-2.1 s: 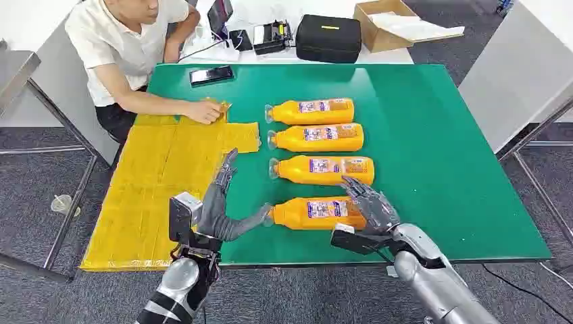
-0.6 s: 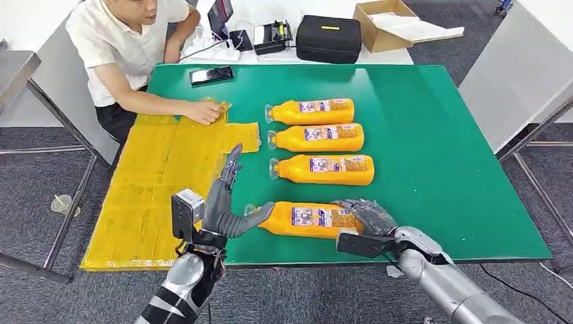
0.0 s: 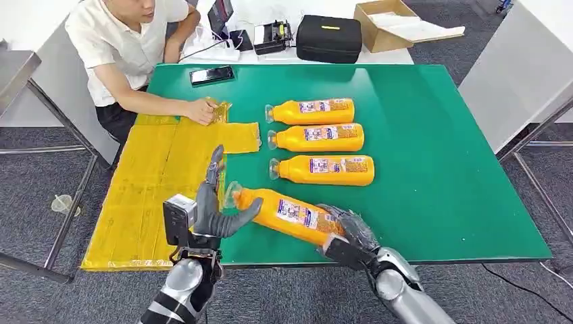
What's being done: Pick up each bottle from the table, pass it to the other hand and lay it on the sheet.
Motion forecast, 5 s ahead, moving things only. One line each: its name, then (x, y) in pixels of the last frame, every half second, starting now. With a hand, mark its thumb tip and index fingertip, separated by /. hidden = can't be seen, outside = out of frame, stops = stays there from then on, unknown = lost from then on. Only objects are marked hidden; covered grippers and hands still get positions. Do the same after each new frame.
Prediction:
orange detergent bottle: (290, 216) (310, 204) (304, 195) (298, 185) (275, 190) (251, 192) (245, 191) (247, 195) (229, 185) (214, 177) (208, 176)
left robot hand: (261, 200)/(222, 146) (213, 188)/(131, 141) (233, 201)/(178, 145) (252, 215)/(226, 150) (266, 214)/(232, 158) (258, 206)/(248, 137) (252, 206)/(253, 147) (254, 209)/(251, 159) (249, 195)/(216, 162) (239, 188)/(199, 154) (228, 189)/(214, 153)
right robot hand: (321, 248)/(317, 206) (329, 246)/(337, 203) (321, 238)/(333, 194) (312, 230)/(329, 185) (295, 235)/(308, 185) (273, 238)/(283, 188) (267, 239)/(276, 189) (264, 248)/(264, 182) (308, 209)/(352, 163) (383, 185)/(462, 163) (413, 177)/(504, 163)

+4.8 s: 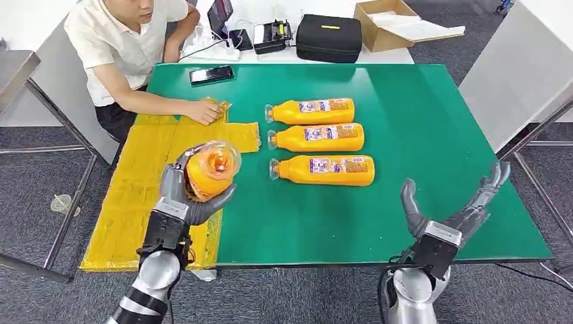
orange detergent bottle: (210, 173) (205, 182) (189, 193) (191, 191) (193, 191) (196, 193) (198, 194) (198, 194) (198, 193) (189, 171) (178, 135)
orange detergent bottle: (324, 170) (324, 170) (324, 170) (324, 170) (324, 170) (324, 170) (324, 170) (337, 184) (348, 193) stops
left robot hand: (235, 186)/(202, 146) (218, 193)/(233, 164) (199, 209)/(218, 180) (205, 213)/(219, 171) (213, 214)/(227, 166) (224, 214)/(240, 163) (238, 214)/(253, 158) (255, 212)/(246, 154) (263, 209)/(236, 151) stops
right robot hand: (408, 180)/(498, 163) (421, 174)/(514, 164) (387, 176)/(467, 156) (382, 177)/(460, 157) (380, 178)/(456, 157) (379, 179)/(455, 156) (373, 184)/(447, 156) (358, 198)/(402, 158) (350, 209)/(368, 161) (353, 210)/(365, 165) (356, 208)/(367, 169)
human hand on the left: (221, 107)/(221, 115) (220, 107)/(220, 115) (220, 107)/(220, 115) (220, 107)/(220, 115) (220, 107)/(220, 115) (220, 107)/(221, 115) (236, 125)/(243, 131) (275, 159)/(279, 171) (273, 177)/(273, 191) (219, 159)/(216, 172) (202, 128)/(191, 143)

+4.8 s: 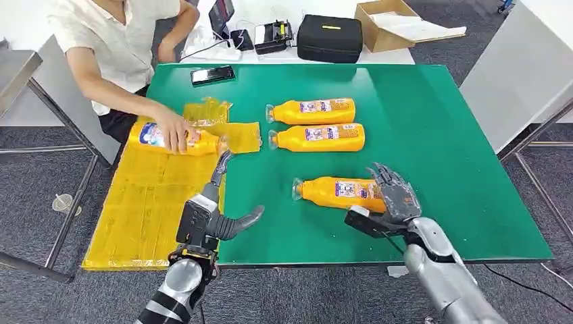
orange detergent bottle: (176, 139) (179, 129) (182, 120) (185, 110) stops
orange detergent bottle: (349, 192) (349, 191) (348, 190) (347, 189) (330, 178) (312, 168) (292, 161) (259, 167) (248, 176) stops
left robot hand: (262, 208)/(230, 152) (266, 208)/(235, 151) (269, 209)/(239, 150) (273, 209)/(244, 149) (270, 206)/(241, 149) (267, 202)/(238, 149) (265, 199)/(235, 149) (268, 195)/(235, 149) (269, 191)/(244, 134) (267, 190)/(245, 143) (268, 193)/(245, 153)
right robot hand: (356, 209)/(368, 168) (356, 206)/(366, 169) (355, 204)/(363, 170) (355, 202)/(361, 171) (340, 198)/(345, 163) (326, 195)/(330, 156) (308, 193)/(312, 151) (274, 203)/(280, 159) (255, 216)/(266, 171) (253, 218)/(262, 167) (251, 222)/(263, 163)
human hand on the left: (196, 133)/(184, 150) (210, 119)/(202, 133) (225, 105)/(220, 116) (239, 90)/(238, 98) stops

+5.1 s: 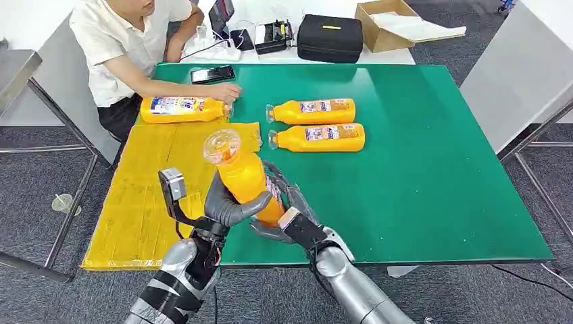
orange detergent bottle: (249, 181) (199, 180) (203, 177) (212, 197) (216, 201) stops
orange detergent bottle: (318, 138) (318, 138) (318, 138) (318, 138) (318, 138) (318, 138) (318, 138) (318, 138) (318, 138) (324, 148) (340, 174)
left robot hand: (269, 195)/(244, 154) (223, 183)/(183, 164) (215, 189)/(212, 156) (215, 211)/(231, 179) (224, 219)/(241, 181) (227, 219)/(243, 179) (227, 219)/(245, 180) (235, 220)/(253, 180) (241, 221)/(258, 178) (240, 222)/(248, 176) (241, 225)/(229, 176)
right robot hand: (251, 224)/(264, 162) (326, 221)/(361, 176) (343, 218)/(371, 174) (324, 212)/(357, 168) (308, 211)/(351, 167) (309, 210)/(352, 168) (310, 211)/(352, 169) (311, 215)/(352, 172) (312, 218)/(353, 176) (323, 218)/(360, 176) (345, 218)/(377, 176)
human hand on the left: (240, 89)/(239, 97) (240, 89)/(239, 97) (240, 89)/(239, 97) (239, 89)/(238, 97) (239, 89)/(238, 97) (238, 89)/(237, 97) (238, 89)/(237, 97) (237, 88)/(236, 96) (247, 103)/(246, 113) (270, 137)/(268, 150) (288, 159)/(287, 175)

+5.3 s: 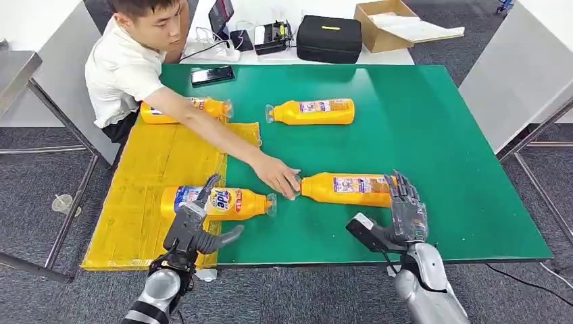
orange detergent bottle: (217, 203) (201, 170) (184, 136) (180, 130) stops
orange detergent bottle: (349, 189) (345, 184) (341, 180) (340, 178) (340, 172) (334, 169) (300, 159) (268, 163) (252, 183) (262, 192) (266, 190)
left robot hand: (242, 227)/(218, 175) (249, 220)/(224, 167) (257, 212)/(231, 159) (262, 210)/(238, 156) (265, 213)/(242, 157) (263, 208)/(238, 156) (255, 196)/(226, 152) (260, 196)/(233, 149) (265, 198)/(243, 141) (267, 196)/(249, 143) (272, 195)/(254, 149)
right robot hand: (359, 218)/(387, 175) (352, 203)/(377, 165) (346, 189)/(367, 154) (340, 188)/(357, 156) (339, 183)/(355, 159) (338, 184)/(349, 157) (311, 186)/(319, 152) (278, 193)/(290, 155) (261, 216)/(267, 177) (252, 218)/(281, 184) (255, 217)/(286, 184)
human hand on the left: (298, 172)/(298, 190) (253, 149)/(250, 163) (208, 125)/(201, 137) (202, 106)/(197, 116) (209, 51)/(211, 60) (244, 88)/(244, 95) stops
human hand on the right: (174, 60)/(165, 66) (175, 60)/(167, 66) (177, 59)/(168, 66) (180, 58)/(170, 65) (184, 54)/(174, 61) (179, 60)/(170, 67) stops

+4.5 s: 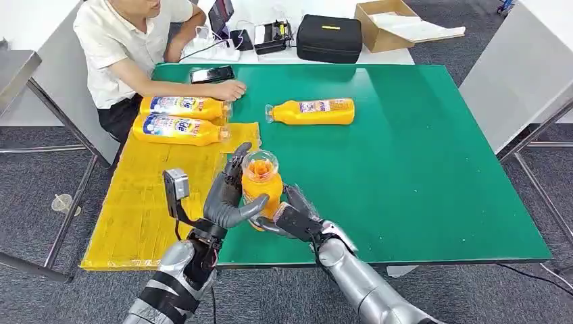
orange detergent bottle: (262, 192) (266, 190) (271, 189) (272, 187) (273, 185) (274, 182) (270, 175) (264, 174) (258, 175) (252, 177) (250, 177)
left robot hand: (267, 196)/(249, 143) (272, 195)/(254, 149) (277, 195)/(259, 154) (276, 195)/(260, 148) (275, 199)/(260, 146) (276, 206)/(261, 153) (272, 197)/(254, 159) (269, 192)/(251, 156) (268, 189)/(248, 152) (267, 187)/(246, 147) (266, 185)/(244, 154)
right robot hand: (252, 218)/(281, 184) (255, 217)/(286, 184) (258, 215)/(291, 183) (260, 214)/(292, 182) (264, 210)/(292, 179) (268, 206)/(293, 175) (268, 200)/(289, 170) (265, 198)/(282, 167) (261, 198)/(274, 165) (257, 197)/(267, 163) (255, 196)/(262, 162)

